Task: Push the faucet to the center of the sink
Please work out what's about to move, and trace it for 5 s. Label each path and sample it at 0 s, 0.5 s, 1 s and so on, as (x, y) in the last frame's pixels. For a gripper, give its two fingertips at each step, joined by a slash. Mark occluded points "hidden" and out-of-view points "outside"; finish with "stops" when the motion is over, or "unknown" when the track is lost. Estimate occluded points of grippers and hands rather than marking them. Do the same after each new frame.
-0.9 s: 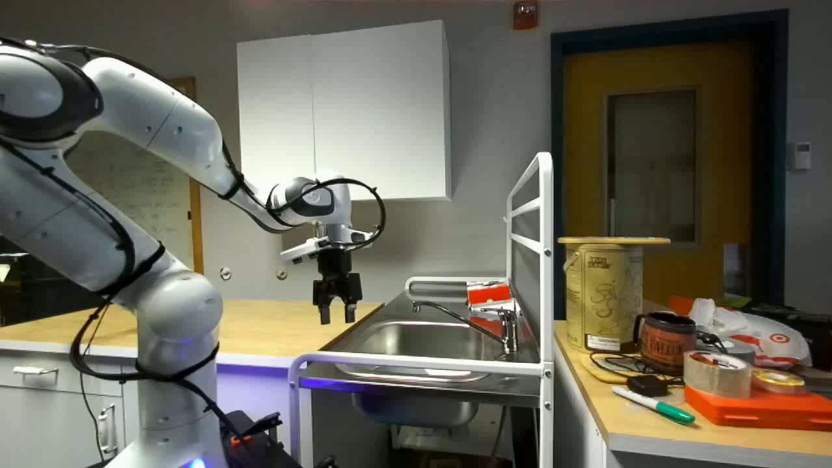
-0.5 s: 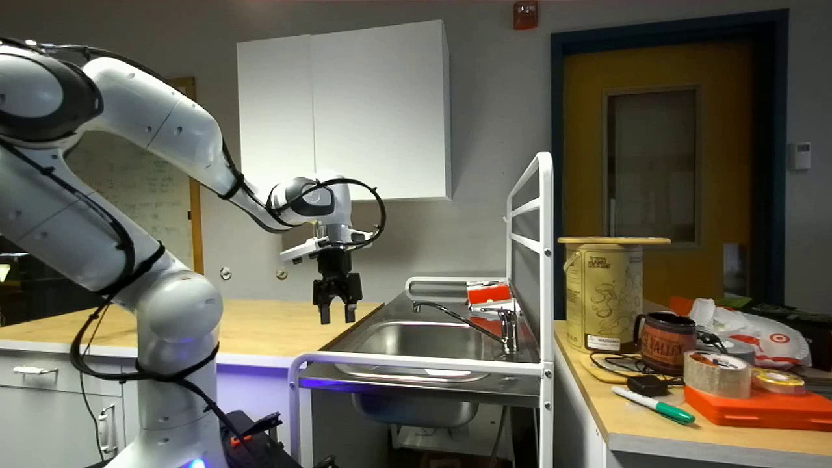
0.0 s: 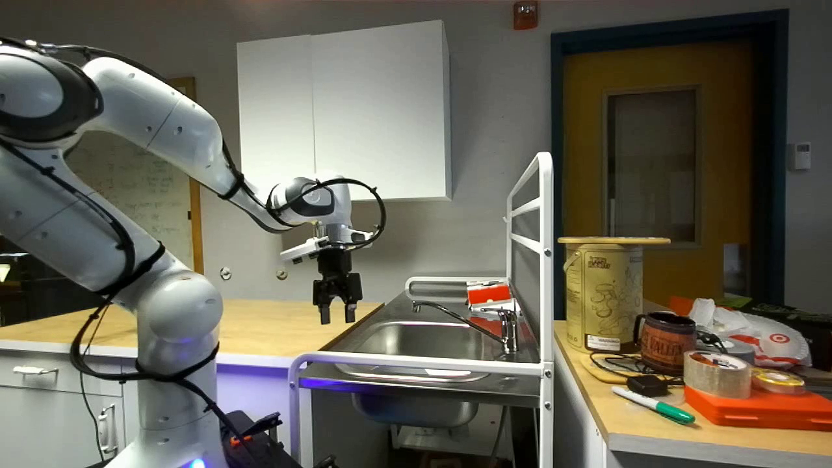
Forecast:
gripper: (351, 322)/(327, 323) (351, 322)/(327, 323) (351, 321)/(328, 323) (352, 320)/(328, 322) (358, 314)/(334, 317) (373, 305)/(351, 308) (392, 298)/(376, 298) (409, 299)/(400, 294) (418, 308)/(412, 301) (424, 314)/(420, 309) (427, 316)/(426, 314)

